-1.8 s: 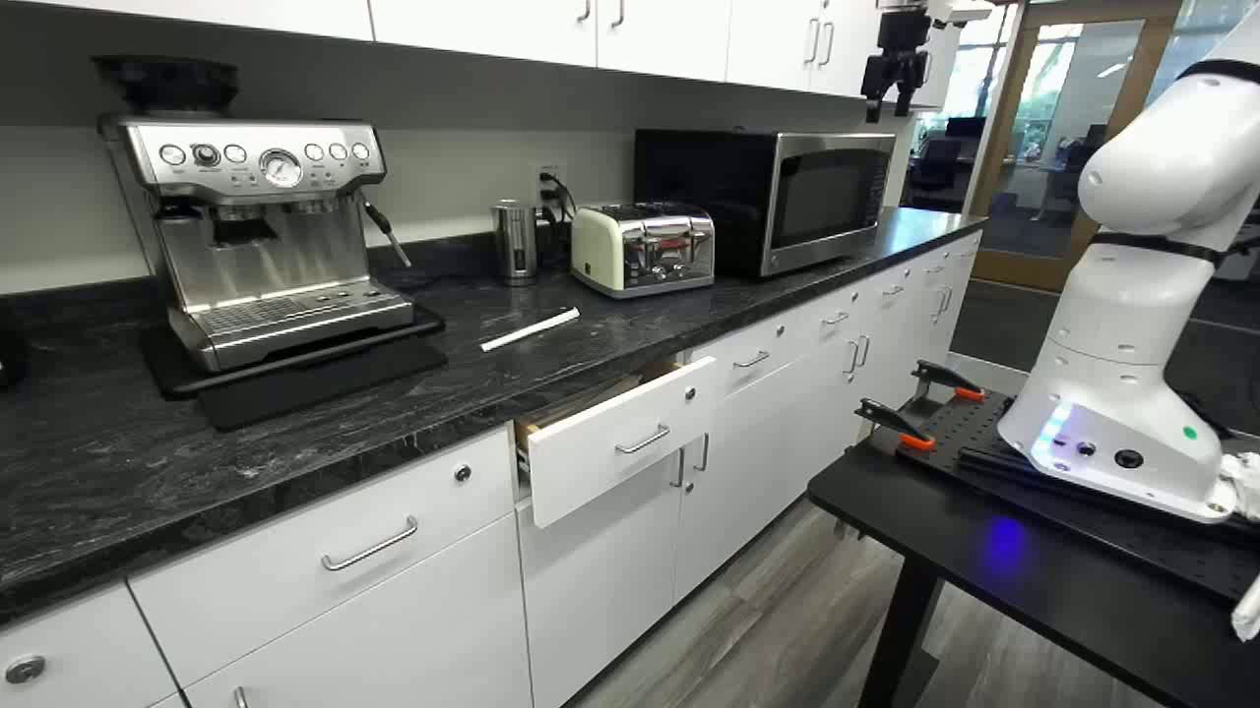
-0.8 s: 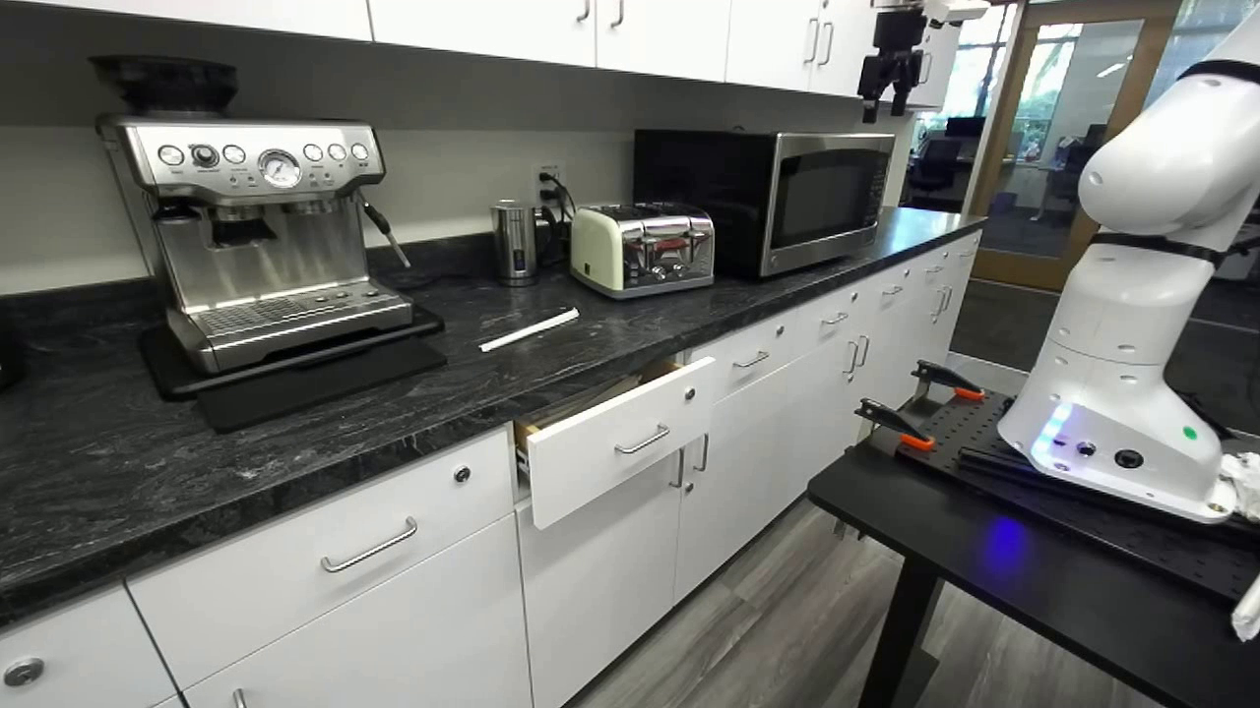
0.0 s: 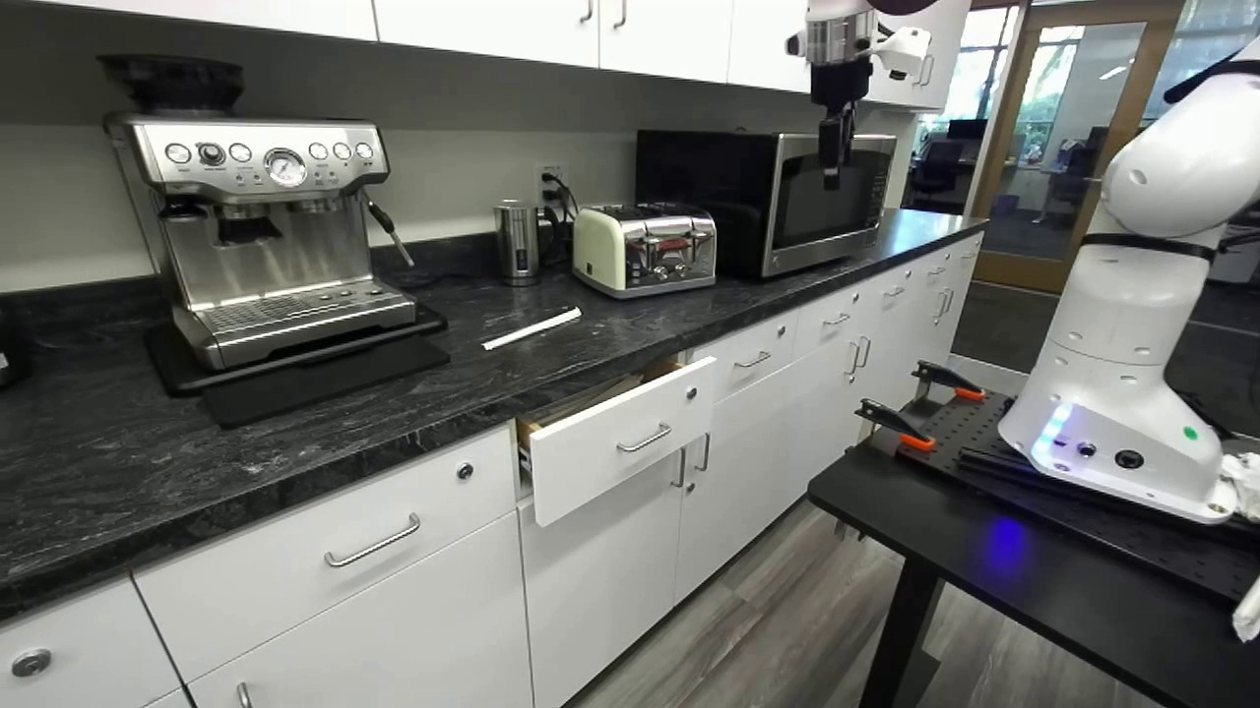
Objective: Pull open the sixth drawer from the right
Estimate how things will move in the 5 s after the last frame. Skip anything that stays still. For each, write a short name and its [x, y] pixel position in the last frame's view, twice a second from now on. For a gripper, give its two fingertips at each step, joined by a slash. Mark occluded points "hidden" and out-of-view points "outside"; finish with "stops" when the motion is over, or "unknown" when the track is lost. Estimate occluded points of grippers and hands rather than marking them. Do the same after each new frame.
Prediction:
gripper: [840, 166]/[831, 188] [838, 169]/[830, 191] [779, 235]/[793, 269] [750, 296]/[776, 336] [729, 301]/[760, 347] [696, 380]/[735, 435] [688, 403]/[729, 458] [657, 455]/[697, 515] [623, 493]/[648, 558] [619, 490]/[641, 555] [640, 446]/[643, 505]

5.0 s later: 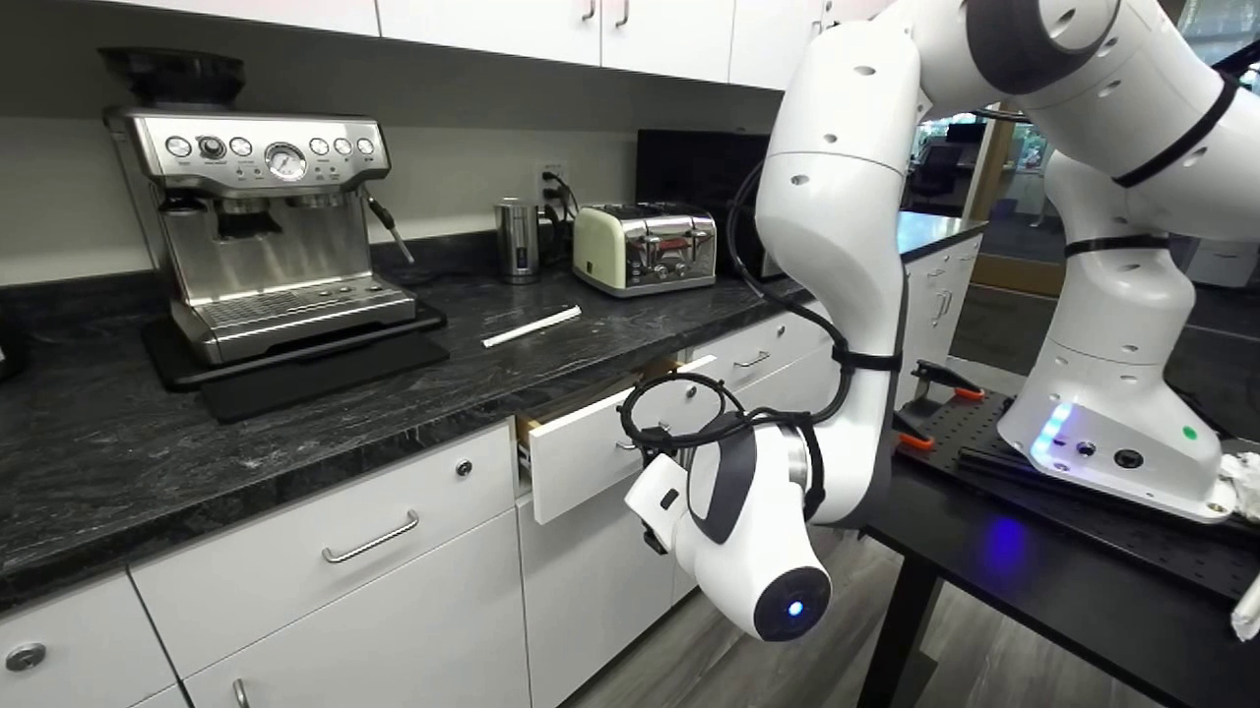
white drawer with metal handle: [616, 435] [616, 435] [616, 435] [616, 435] [616, 435] [617, 436] [618, 436] [631, 446] [654, 463] [671, 476] [671, 476]
gripper: [640, 446]/[643, 505] [644, 441]/[641, 498] [634, 452]/[632, 506] [633, 441]/[629, 489] [630, 429]/[624, 475] [631, 437]/[628, 460] [632, 440]/[631, 445] [647, 449]/[646, 454] [710, 485]/[709, 491] [744, 504]/[742, 511] [782, 498]/[773, 534]

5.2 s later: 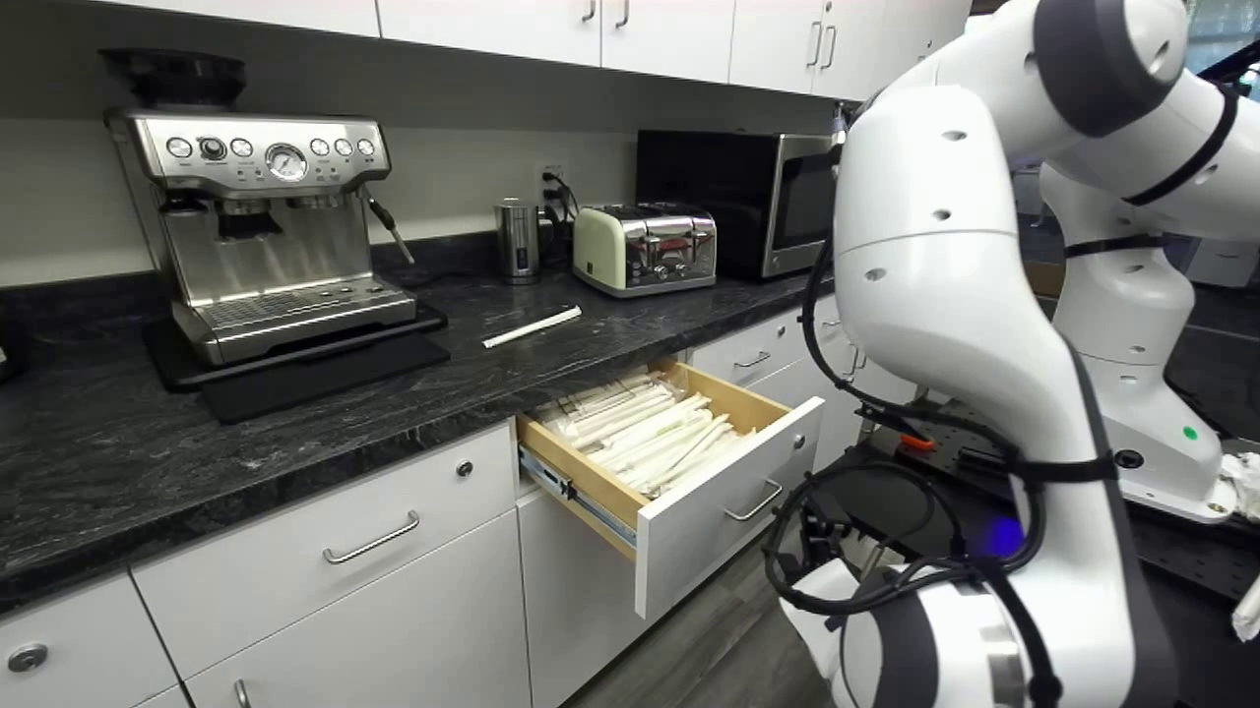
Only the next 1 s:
gripper: [797, 499]/[787, 554] [809, 463]/[800, 546] [774, 435]/[757, 518]

